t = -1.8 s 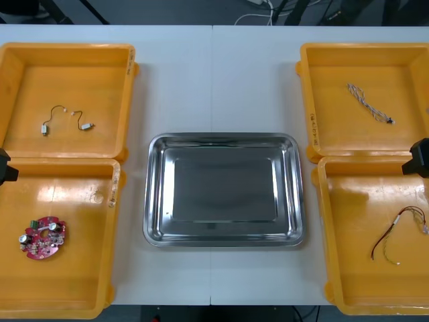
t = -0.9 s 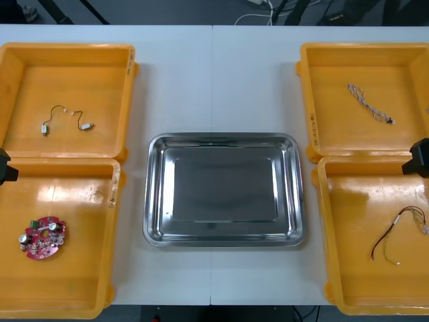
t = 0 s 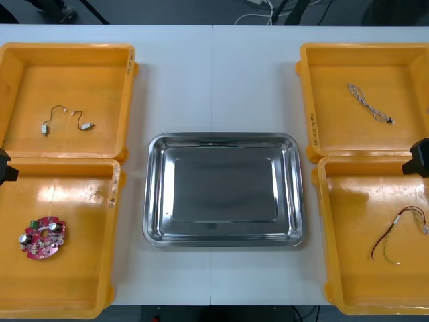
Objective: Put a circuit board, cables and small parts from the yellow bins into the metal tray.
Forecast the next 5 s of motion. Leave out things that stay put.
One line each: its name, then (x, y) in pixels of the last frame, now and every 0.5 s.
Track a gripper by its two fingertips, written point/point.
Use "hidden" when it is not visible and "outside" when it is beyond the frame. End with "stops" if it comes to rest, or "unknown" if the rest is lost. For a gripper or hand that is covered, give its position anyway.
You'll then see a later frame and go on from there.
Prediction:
robot's left gripper: (17, 176)/outside (17, 176)/outside (17, 176)/outside (17, 176)/outside (17, 176)/outside (17, 176)/outside (17, 176)/outside (21, 184)/outside (20, 186)/outside (27, 194)/(1, 195) (30, 195)/(6, 199)
robot's right gripper: (403, 171)/(428, 172) (403, 171)/(428, 172) (403, 171)/(428, 172) (403, 171)/(428, 172) (403, 171)/(428, 172) (403, 171)/(428, 172) (403, 171)/(428, 172) (407, 170)/outside (403, 171)/(428, 172) (398, 185)/(422, 185) (404, 198)/(428, 199)

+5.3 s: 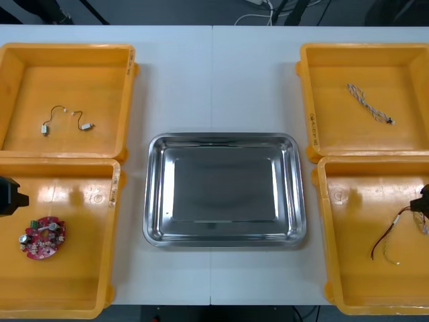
red round circuit board: (42, 238) (42, 238) (42, 238) (42, 238) (43, 239) (43, 240) (40, 241) (31, 228) (56, 200) (90, 187) (131, 184)
red, black and yellow cable: (399, 232) (399, 232) (399, 232) (399, 232) (399, 232) (399, 232) (399, 232) (399, 232) (399, 232) (400, 230) (411, 222)
robot's left gripper: (29, 202)/(5, 207) (40, 210)/(17, 214) (45, 217)/(22, 221) (51, 220)/(29, 224) (47, 220)/(34, 223) (42, 223)/(38, 224) (39, 231)/(35, 232) (28, 211)/(24, 212) (57, 176)/(52, 176) (95, 165)/(91, 164) (132, 163)/(128, 162)
robot's right gripper: (410, 207)/outside (393, 214)/(415, 223) (399, 219)/(421, 234) (413, 226)/outside (405, 201)/(428, 215) (391, 210)/(412, 223) (384, 212)/(405, 226) (385, 213)/(405, 227) (383, 215)/(401, 229) (390, 221)/(390, 221) (411, 206)/(412, 206)

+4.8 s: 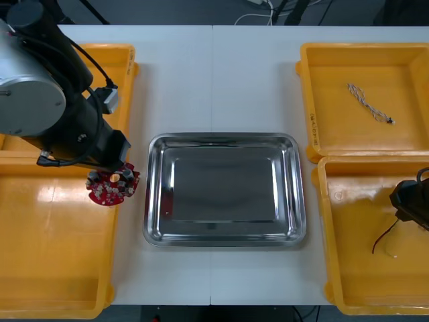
red round circuit board: (113, 183) (158, 187) (180, 195) (181, 203) (182, 211) stops
red, black and yellow cable: (402, 228) (426, 212) (408, 179) (400, 181) (392, 182) (370, 181) (353, 177) (348, 175) (345, 177) (329, 184) (302, 198)
robot's left gripper: (115, 163)/(111, 163) (157, 164)/(153, 163) (176, 172)/(173, 172) (178, 183)/(174, 182) (180, 193)/(176, 192) (180, 197)/(177, 196) (183, 194)/(180, 193) (186, 194)/(177, 192) (192, 195)/(172, 190) (185, 192)/(164, 188) (167, 179)/(144, 178)
robot's right gripper: (398, 216)/(399, 216) outside (409, 167)/(410, 167) (395, 170)/(396, 170) (391, 172)/(392, 172) (357, 173)/(357, 173) (342, 169)/(343, 168) (337, 166)/(337, 166) (336, 168)/(336, 168) (317, 174)/(317, 174) (283, 197)/(283, 196)

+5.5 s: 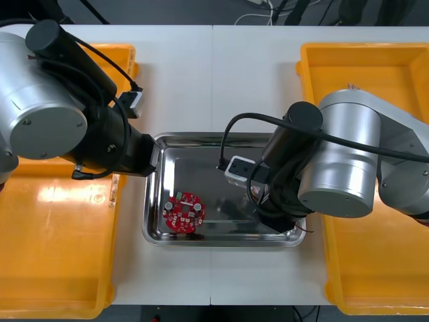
red, black and yellow cable: (276, 211) (270, 211) (263, 210) (259, 209) stops
robot's left gripper: (156, 167)/(133, 164) (137, 149)/(116, 144) (111, 131)/(90, 129) (97, 121)/(76, 120) (78, 115)/(57, 113) (53, 112)/(30, 110) (38, 114)/(15, 115) (38, 114)/(16, 113) (48, 117)/(27, 116) (54, 123)/(34, 123) (55, 130)/(36, 130)
robot's right gripper: (268, 206)/(268, 206) (263, 204)/(263, 203) (260, 207)/(260, 207) (253, 208)/(253, 207) (249, 219)/(250, 198) (254, 219)/(256, 197) (273, 202)/(278, 180) (292, 160)/(303, 140) (336, 124)/(353, 111) (360, 117)/(379, 110) (375, 110)/(396, 107)

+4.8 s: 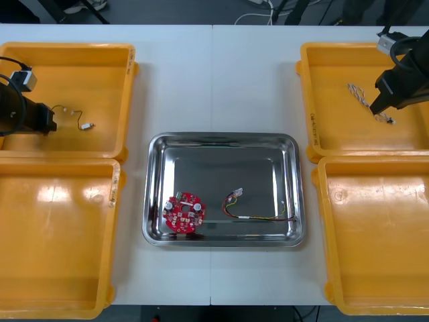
small silver part with black wire: (52, 119) (52, 119) (53, 120) (53, 121) (57, 117) (82, 109) (137, 123) (186, 141) (193, 154) stops
robot's left gripper: (55, 128)/(35, 128) (57, 132)/(37, 131) (50, 132)/(45, 132) (49, 135)/(45, 135) (44, 128)/(39, 128) (76, 121)/(71, 121) (134, 135)/(129, 134) (185, 156)/(180, 155) (190, 163)/(186, 163) (188, 165)/(183, 164) (190, 165)/(180, 164)
robot's right gripper: (372, 113)/(393, 108) (379, 107)/(400, 105) (390, 99)/(413, 98) (379, 102)/(399, 99) (373, 106)/(391, 101) (366, 106)/(384, 101) (365, 103)/(383, 98) (362, 109)/(379, 105) (359, 104)/(376, 101) (361, 109)/(378, 105) (366, 109)/(372, 107)

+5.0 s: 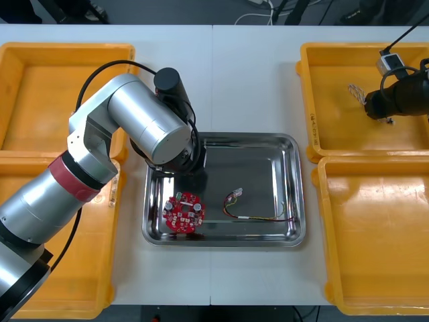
white twisted cable bundle: (370, 105) (372, 104) (373, 99) (384, 98) (390, 91) (384, 73) (339, 82) (307, 121) (277, 148) (256, 152) (250, 154)
robot's left gripper: (190, 165)/(180, 164) (195, 166)/(174, 164) (175, 159)/(154, 158) (127, 132)/(104, 134) (105, 127)/(84, 126) (100, 124)/(79, 124) (96, 125)/(77, 125) (96, 123)/(77, 122) (96, 123)/(77, 123) (98, 128)/(79, 127) (98, 126)/(83, 126)
robot's right gripper: (366, 109)/(372, 107) (368, 108)/(368, 108) (370, 98)/(371, 98) (381, 97)/(382, 97) (395, 98)/(395, 98) (381, 74)/(381, 74) (336, 84)/(336, 84) (299, 124)/(299, 123) (275, 151)/(275, 151) (255, 150)/(255, 150) (250, 153)/(250, 153)

